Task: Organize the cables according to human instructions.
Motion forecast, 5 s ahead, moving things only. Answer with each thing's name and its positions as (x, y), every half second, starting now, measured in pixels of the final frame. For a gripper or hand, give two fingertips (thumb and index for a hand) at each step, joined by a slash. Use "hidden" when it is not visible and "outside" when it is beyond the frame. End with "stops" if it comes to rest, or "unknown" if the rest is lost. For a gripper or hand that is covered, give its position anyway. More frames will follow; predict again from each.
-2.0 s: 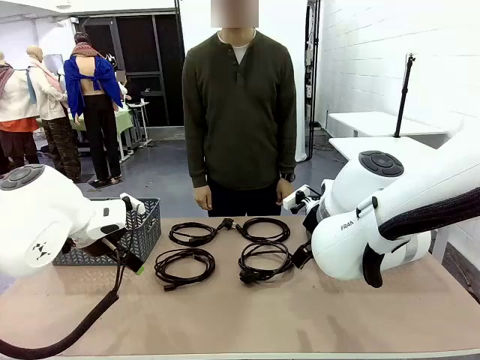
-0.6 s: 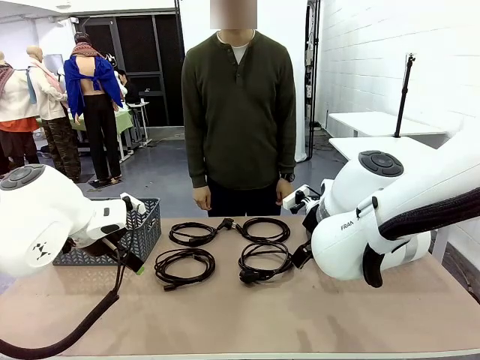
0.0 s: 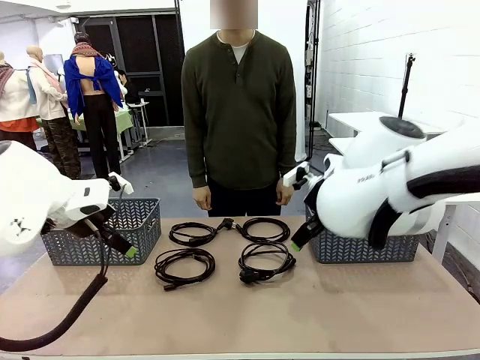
hand on the right: (277, 203)/(282, 205) (277, 203)/(282, 204) (282, 201)/(287, 203) (302, 196)/(312, 199) (320, 193)/(337, 194) (328, 191)/(347, 192) stops
robot's left gripper: (132, 254)/(112, 238) (114, 246)/(102, 230) (106, 236)/(97, 220) stops
robot's right gripper: (318, 228)/(296, 245) (334, 208)/(316, 223) (338, 206)/(323, 219) (339, 206)/(324, 220) (339, 206)/(324, 220) (340, 206)/(325, 220) (340, 206)/(325, 220) (334, 200)/(321, 217) (307, 195)/(309, 220) (295, 210)/(306, 232) (292, 214)/(304, 236)

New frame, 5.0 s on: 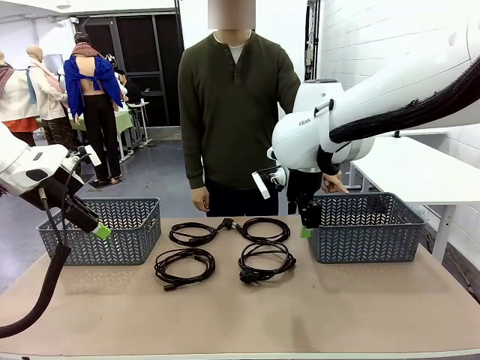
coiled black power cable: (267, 262) (267, 262) (267, 262) (267, 262) (267, 262) (267, 262) (267, 262) (268, 263) (271, 262) (271, 245) (299, 227)
hand on the right: (326, 192)/(348, 193) (326, 192)/(348, 193) (325, 192)/(348, 193) (325, 192)/(348, 193) (325, 192)/(348, 193) (325, 192)/(348, 193) (325, 192)/(348, 193) (325, 192)/(348, 193) (325, 192)/(348, 193) (326, 192)/(348, 193) (311, 196)/(327, 196)
robot's right gripper: (292, 214)/(304, 236) (290, 216)/(302, 237) (274, 234)/(284, 256) (272, 246)/(280, 269) (273, 255)/(281, 278) (275, 262)/(283, 284) (274, 267)/(282, 288) (277, 275)/(280, 284) (278, 277)/(279, 281) (277, 258)/(279, 262) (300, 224)/(302, 226)

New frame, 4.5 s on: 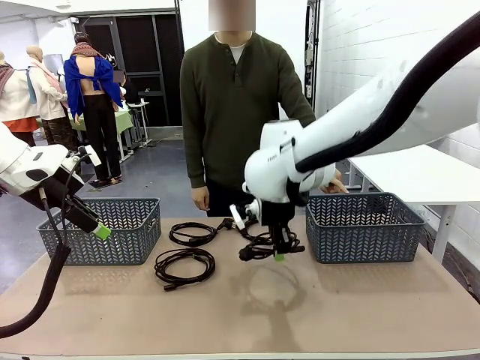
coiled black power cable: (271, 245) (299, 227) (326, 208) (348, 196) (349, 210) (351, 224) (353, 235) stops
hand on the right: (326, 192)/(348, 193) (311, 196)/(327, 196) (296, 200)/(306, 199) (283, 203)/(288, 201) (281, 204)/(286, 203) (279, 204)/(284, 205) stops
robot's right gripper: (277, 258)/(279, 262) (300, 224)/(302, 226) (333, 207)/(335, 210) (351, 202)/(352, 205) (351, 208)/(352, 211) (350, 210)/(351, 214) (350, 203)/(352, 216) (347, 197)/(349, 214) (347, 197)/(349, 214) (343, 192)/(342, 208) (326, 202)/(321, 219)

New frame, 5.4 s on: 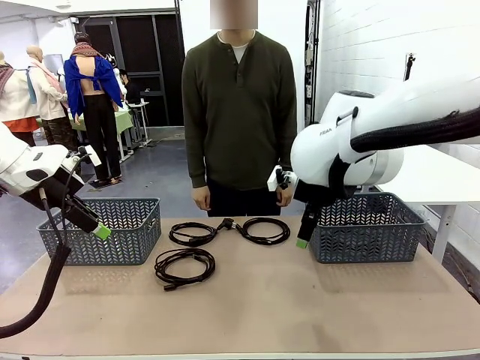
hand on the left: (209, 208)/(205, 209) (188, 204)/(178, 205) (168, 199)/(151, 201) (147, 195)/(125, 197) (149, 195)/(124, 198) (145, 195)/(124, 198) stops
hand on the right: (277, 205)/(282, 206) (282, 205)/(286, 206) (286, 205)/(291, 207) (290, 205)/(295, 207) (305, 205)/(309, 206) (293, 206)/(298, 207) (281, 206)/(287, 207) stops
robot's left gripper: (106, 236)/(97, 220) (106, 235)/(97, 220) (106, 235)/(97, 220) (106, 235)/(97, 220) (106, 235)/(97, 220) (106, 235)/(97, 220) (126, 236)/(119, 218) (167, 243)/(163, 223) (179, 251)/(174, 231) (181, 252)/(176, 232) (188, 271)/(183, 249)

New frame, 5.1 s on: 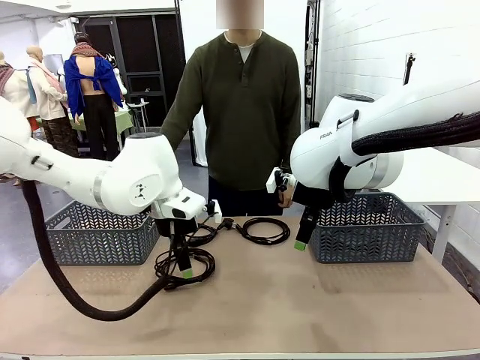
coiled black power cable: (185, 268) (185, 268) (185, 268) (185, 268) (185, 268) (185, 268) (188, 266) (191, 264) (175, 231) (140, 204) (119, 197)
hand on the left: (143, 196)/(125, 197) (143, 196)/(125, 197) (143, 196)/(125, 197) (143, 196)/(125, 197) (143, 196)/(125, 197) (143, 196)/(125, 197) (144, 196)/(125, 197) (144, 196)/(125, 197) (148, 195)/(124, 197) (187, 202)/(177, 203) (205, 206)/(201, 207)
robot's left gripper: (190, 275)/(185, 254) (201, 284)/(195, 263) (202, 290)/(196, 269) (202, 293)/(196, 273) (202, 293)/(196, 274) (201, 290)/(198, 279) (201, 285)/(200, 282) (201, 282)/(200, 279) (182, 250)/(182, 247) (135, 211)/(136, 209) (112, 212)/(114, 210)

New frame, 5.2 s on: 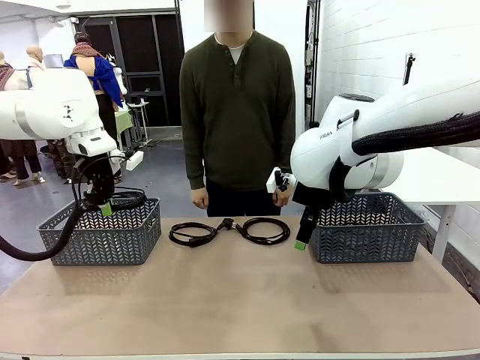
coiled black power cable: (114, 200) (112, 203) (112, 208) (112, 224) (111, 242) stops
robot's left gripper: (109, 214)/(111, 212) (107, 220)/(108, 218) (110, 220)/(111, 218) (111, 226)/(113, 223) (110, 225)/(115, 215) (108, 219)/(114, 204) (110, 219)/(114, 205) (110, 219)/(115, 205) (123, 211)/(126, 197) (126, 235)/(128, 217) (131, 267)/(133, 245)

